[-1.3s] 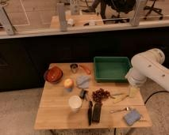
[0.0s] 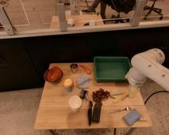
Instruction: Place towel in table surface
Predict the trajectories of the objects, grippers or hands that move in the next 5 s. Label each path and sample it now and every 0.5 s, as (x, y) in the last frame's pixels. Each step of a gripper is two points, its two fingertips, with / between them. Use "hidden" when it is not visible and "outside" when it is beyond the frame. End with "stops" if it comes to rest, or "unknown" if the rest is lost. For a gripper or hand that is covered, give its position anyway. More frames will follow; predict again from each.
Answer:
robot's right gripper: (130, 97)/(125, 78) (130, 97)/(125, 78) (125, 93)/(119, 75) (106, 86)/(96, 70) (104, 85)/(94, 70) (102, 84)/(92, 70) (94, 81)/(84, 69) (89, 81)/(79, 70) (85, 82)/(77, 74) (85, 84)/(77, 76) (83, 83)/(79, 79)

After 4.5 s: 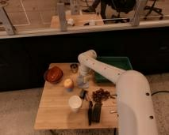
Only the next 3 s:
small light blue towel: (83, 82) (82, 81) (83, 79) (85, 74) (85, 69) (84, 70) (82, 76)
robot's right gripper: (85, 84)/(77, 76) (83, 83)/(79, 79) (82, 80)/(82, 79) (86, 72)/(85, 71) (88, 65)/(88, 64) (85, 68)/(85, 68) (82, 75)/(81, 74)

